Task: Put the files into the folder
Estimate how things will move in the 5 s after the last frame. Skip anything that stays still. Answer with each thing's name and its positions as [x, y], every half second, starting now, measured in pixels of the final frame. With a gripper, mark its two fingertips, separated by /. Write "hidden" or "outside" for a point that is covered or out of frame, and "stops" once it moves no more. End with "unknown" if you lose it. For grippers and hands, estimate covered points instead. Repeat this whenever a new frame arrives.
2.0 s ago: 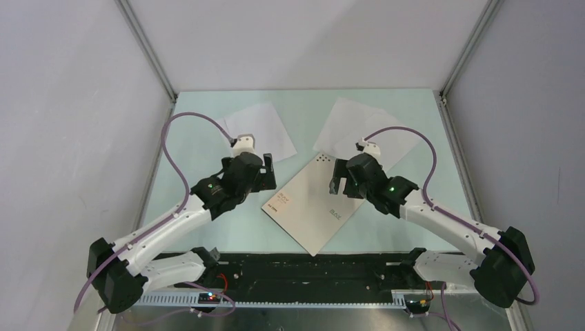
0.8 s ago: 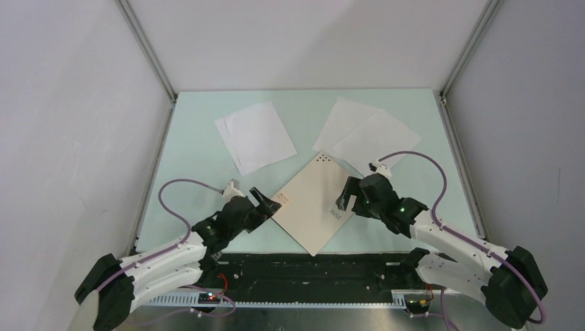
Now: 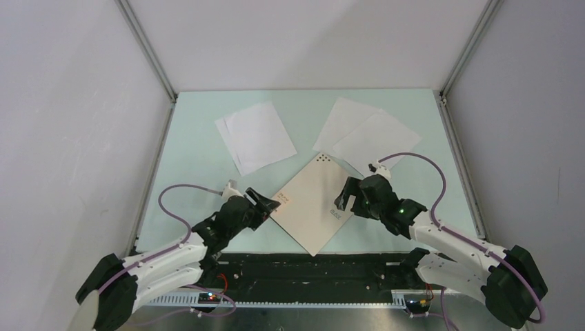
beige folder with black interior: [316, 202] [316, 202] [317, 202] [318, 201] [320, 201] [322, 201] [322, 201] [322, 201] [325, 201] [334, 204] [331, 205]
left gripper: [280, 204]/[265, 219] [278, 208]/[266, 220] [278, 209]/[270, 218] [279, 211]/[274, 216] [279, 211]/[277, 214] [280, 210]/[278, 212] [281, 209]/[278, 212] [281, 209]/[278, 212] [281, 215]/[274, 225] [281, 187]/[260, 196] [276, 158]/[254, 167]
right gripper: [336, 207]/[356, 215] [335, 211]/[354, 217] [336, 212]/[355, 218] [337, 212]/[357, 220] [340, 212]/[357, 223] [338, 211]/[352, 226] [341, 206]/[353, 224] [340, 198]/[354, 217] [344, 197]/[351, 203] [346, 190]/[353, 193] [305, 181]/[328, 187]

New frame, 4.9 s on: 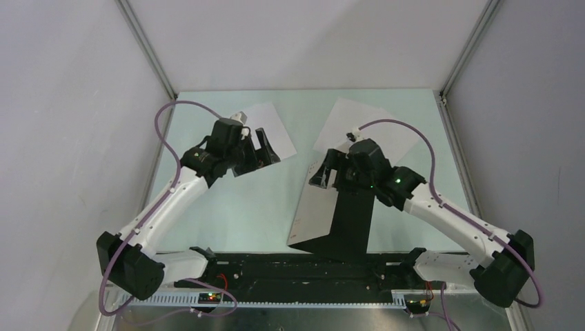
beige folder with black interior: [333, 206] [318, 201] [305, 202] [299, 207] [299, 207] [300, 207] [308, 208] [313, 209] stops
left gripper: [279, 160]/[257, 169] [252, 141]/[231, 152] [237, 133]/[217, 145] [255, 159]/[234, 166] [291, 190]/[270, 192] [307, 206]/[292, 207] [316, 214]/[305, 215] [317, 207]/[295, 213] [286, 208]/[270, 215] [282, 213]/[266, 221] [283, 214]/[267, 223]
right gripper: [310, 182]/[333, 187] [268, 175]/[288, 183] [248, 183]/[265, 189] [272, 199]/[289, 200] [323, 207]/[341, 211] [340, 203]/[357, 209] [344, 198]/[360, 205] [337, 204]/[354, 208] [316, 220]/[332, 220] [313, 224]/[328, 223] [312, 221]/[326, 221]

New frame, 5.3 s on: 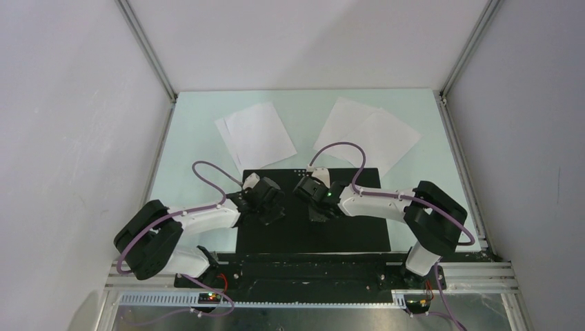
left gripper: [284, 214]/[268, 224] [284, 214]/[268, 224] [284, 214]/[268, 224] [283, 214]/[267, 223] [284, 213]/[267, 222] [285, 213]/[267, 222] [285, 212]/[267, 221] [285, 212]/[267, 220] [284, 213]/[265, 221] [278, 211]/[259, 218] [272, 196]/[254, 203]
right gripper: [311, 219]/[325, 220] [312, 222]/[324, 221] [310, 222]/[324, 221] [308, 224]/[323, 222] [309, 224]/[323, 222] [311, 221]/[326, 220] [312, 215]/[327, 216] [316, 207]/[333, 208] [328, 201]/[343, 203] [322, 197]/[336, 199] [313, 199]/[326, 201]

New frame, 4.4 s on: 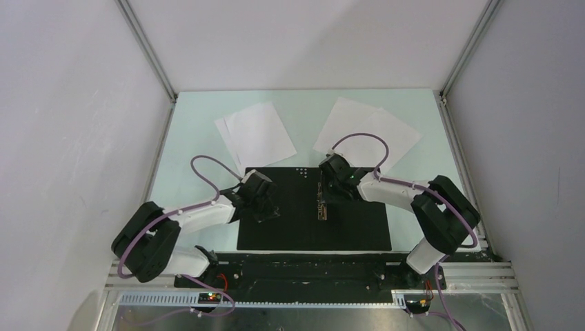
beige folder with black interior: [314, 208] [304, 210] [295, 212] stops
stack of white paper sheets: [257, 137] [257, 137] [257, 137] [257, 137] [257, 137] [257, 137] [257, 136] [258, 134] [262, 130] [284, 141] [316, 174]
left gripper: [280, 214]/[260, 221] [273, 199]/[255, 206] [267, 184]/[250, 191] [258, 163]/[243, 173] [244, 147]/[231, 162] [240, 145]/[228, 162] [243, 146]/[232, 161] [247, 146]/[238, 159] [249, 144]/[240, 158] [259, 152]/[246, 169] [283, 177]/[269, 194]
right gripper: [324, 197]/[337, 198] [314, 199]/[328, 201] [305, 201]/[319, 204] [296, 192]/[313, 196] [286, 156]/[305, 162] [280, 137]/[298, 145] [279, 137]/[295, 144] [280, 138]/[292, 143] [283, 135]/[290, 137] [306, 148]/[310, 150] [336, 188]/[341, 190]

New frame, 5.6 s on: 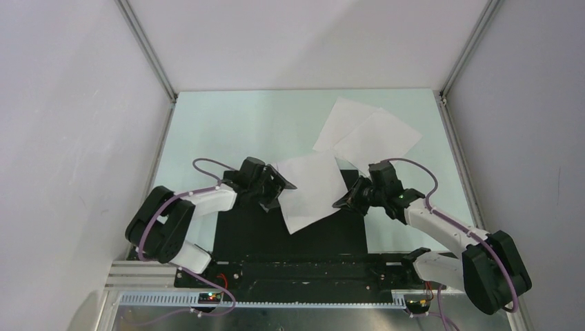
stack of white paper sheets: [311, 190] [316, 189] [324, 192] [319, 213] [315, 211] [313, 210] [314, 212] [324, 210] [334, 215] stops
left gripper: [296, 187]/[279, 207] [295, 192]/[289, 196] [300, 190]/[295, 193] [294, 211]/[289, 213] [290, 213]/[285, 215] [287, 215]/[282, 216] [289, 214]/[283, 217] [286, 212]/[279, 216] [276, 214]/[271, 218] stops
right gripper: [333, 205]/[337, 208] [331, 201]/[350, 213] [337, 196]/[361, 212] [338, 204]/[354, 218] [333, 207]/[350, 220] [328, 207]/[348, 219] [327, 205]/[342, 213] [338, 207]/[342, 210] [348, 211]/[352, 214] [348, 210]/[351, 212] [345, 208]/[349, 209]

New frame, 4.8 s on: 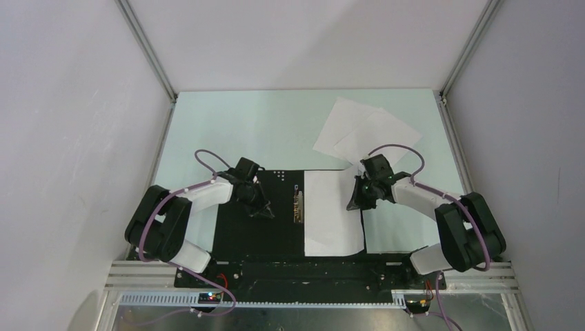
left gripper: [274, 215]/[270, 218] [274, 215]/[270, 218] [274, 215]/[270, 218] [274, 215]/[270, 218] [274, 215]/[270, 218] [274, 215]/[270, 218] [274, 215]/[270, 218] [274, 209]/[266, 213] [300, 146]/[279, 155] [316, 125]/[296, 134] [313, 115]/[295, 128]
right gripper: [346, 208]/[350, 209] [343, 208]/[346, 209] [339, 205]/[343, 207] [338, 207]/[342, 208] [339, 207]/[343, 208] [337, 203]/[357, 207] [343, 201]/[364, 207] [365, 178]/[384, 192] [385, 155]/[399, 173] [405, 137]/[413, 159] [398, 118]/[407, 139]

